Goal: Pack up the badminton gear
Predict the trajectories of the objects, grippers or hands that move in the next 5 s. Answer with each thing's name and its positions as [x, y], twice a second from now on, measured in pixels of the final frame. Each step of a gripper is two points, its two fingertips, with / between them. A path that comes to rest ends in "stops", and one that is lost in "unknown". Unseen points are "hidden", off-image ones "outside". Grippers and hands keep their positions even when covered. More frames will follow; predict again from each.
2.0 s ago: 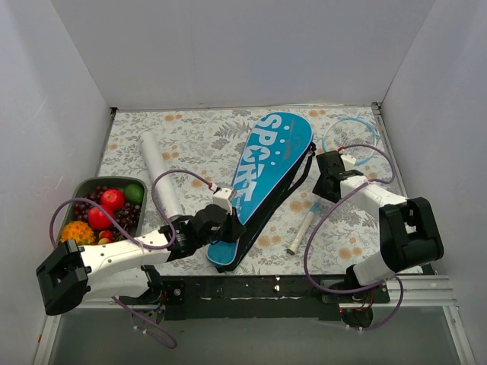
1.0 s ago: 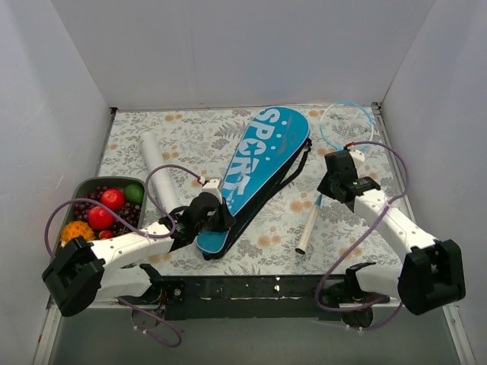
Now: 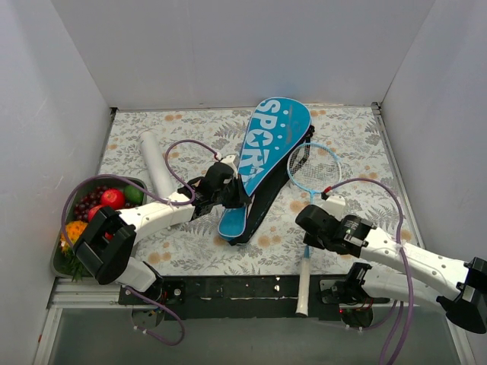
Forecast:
blue SPORT racket bag: [268, 161] [266, 161] [264, 161] [262, 161] [263, 160] [260, 166] [255, 171] [250, 173] stops
light blue badminton racket: [310, 215] [298, 208] [289, 203] [280, 202] [282, 205] [275, 190] [265, 180] [256, 178] stops
robot's left gripper: [248, 200]/[250, 200] [249, 203]/[250, 203] [247, 202]/[249, 202] [246, 196]/[248, 196] [248, 192]/[249, 193] [247, 201]/[248, 201] [245, 217]/[246, 218] stops
robot's right gripper: [309, 236]/[309, 236] [297, 232]/[297, 232] [281, 223]/[281, 223] [274, 222]/[274, 222] [282, 221]/[282, 221] [275, 206]/[275, 206] [264, 189]/[264, 189] [252, 188]/[263, 188] [263, 220]/[272, 219] [260, 242]/[268, 242] [254, 242]/[257, 243]

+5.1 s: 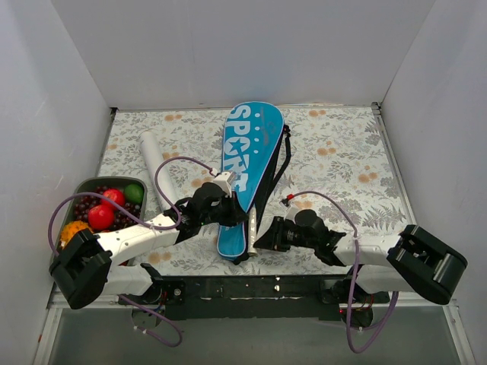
blue SPORT racket bag: [251, 172] [251, 171] [253, 171] [257, 172] [257, 173] [256, 176] [252, 177] [246, 181] [278, 177] [290, 184] [291, 185]
light blue badminton racket: [254, 176] hidden hidden hidden [259, 176] [258, 179] [254, 180] hidden [276, 182] [287, 185] [292, 189]
robot's left gripper: [246, 216]/[248, 216] [247, 216]/[248, 217] [246, 217]/[248, 217] [246, 217]/[248, 217] [246, 219]/[247, 219] [243, 224]/[245, 224] [245, 224]/[247, 224] [245, 227]/[247, 227] [243, 212]/[245, 213] [235, 206]/[237, 207] [230, 204]/[232, 205]
robot's right gripper: [254, 244]/[256, 244] [245, 243]/[247, 243] [230, 242]/[233, 242] [240, 238]/[245, 237] [272, 205]/[283, 207] [270, 191]/[281, 193] [261, 190]/[268, 192] [263, 192]/[263, 192] [284, 174]/[284, 174] [291, 188]/[291, 188] [287, 197]/[287, 197]

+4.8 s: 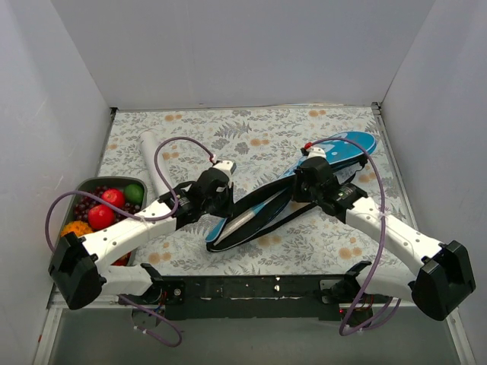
blue SPORT racket bag: [295, 187] [286, 182] [277, 177] stops
robot's left gripper: [232, 207]/[234, 207] [228, 203]/[230, 204] [208, 199]/[212, 199] [229, 174]/[243, 176] [257, 191]/[261, 192] [258, 198]/[261, 198] [255, 200]/[258, 201] [246, 205]/[249, 205] stops
robot's right gripper: [290, 191]/[290, 191] [282, 208]/[289, 208] [296, 213]/[306, 213] [310, 207]/[321, 208] [333, 200]/[333, 200] [327, 197]/[327, 197] [329, 200]/[329, 200] [340, 199]/[342, 199] [338, 198]/[344, 200] [333, 200]/[339, 202] [331, 192]/[337, 194]

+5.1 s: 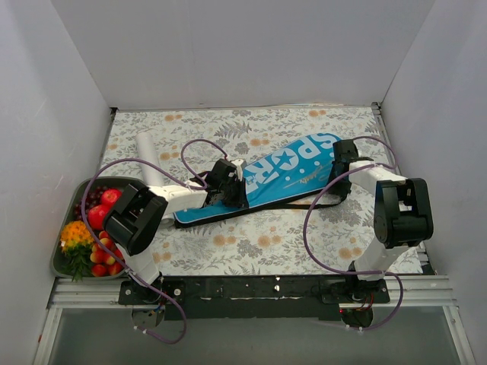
blue SPORT racket bag: [274, 176] [274, 176] [274, 176] [273, 175] [273, 177] [274, 181] [276, 188] [278, 193] [284, 194] [290, 191] [289, 184]
robot's left gripper: [245, 206]/[248, 206] [245, 206]/[248, 206] [246, 206]/[248, 206] [249, 205]/[250, 205] [248, 205]/[250, 205] [230, 200]/[245, 203] [219, 179]/[236, 185] [228, 194]/[242, 201] [246, 206]/[256, 214] [258, 203]/[261, 206] [257, 199]/[261, 200]
robot's right gripper: [332, 192]/[337, 193] [334, 191]/[334, 191] [326, 190]/[326, 190] [291, 197]/[291, 197] [260, 214]/[260, 214] [257, 217]/[257, 217] [263, 229]/[263, 229] [267, 233]/[267, 233] [273, 236]/[273, 236] [275, 230]/[275, 230] [249, 236]/[249, 236]

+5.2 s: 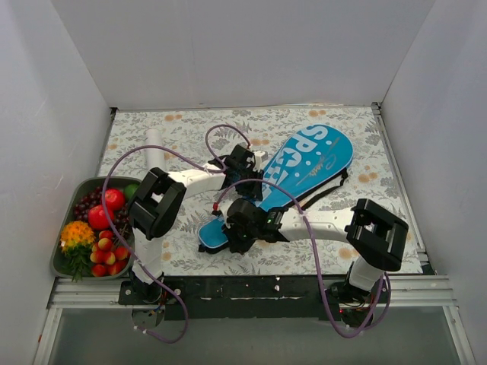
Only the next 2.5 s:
blue SPORT racket bag: [288, 179] [273, 175] [267, 173] [263, 170] [259, 168] [259, 168]
robot's left gripper: [256, 197]/[260, 198] [246, 194]/[250, 193] [240, 193]/[244, 192] [237, 188]/[241, 187] [231, 184]/[238, 182] [225, 155]/[247, 158]
robot's right gripper: [230, 251]/[230, 251] [222, 264]/[222, 264] [219, 265]/[219, 265] [214, 265]/[221, 262] [230, 249]/[254, 239] [265, 210]/[293, 205]

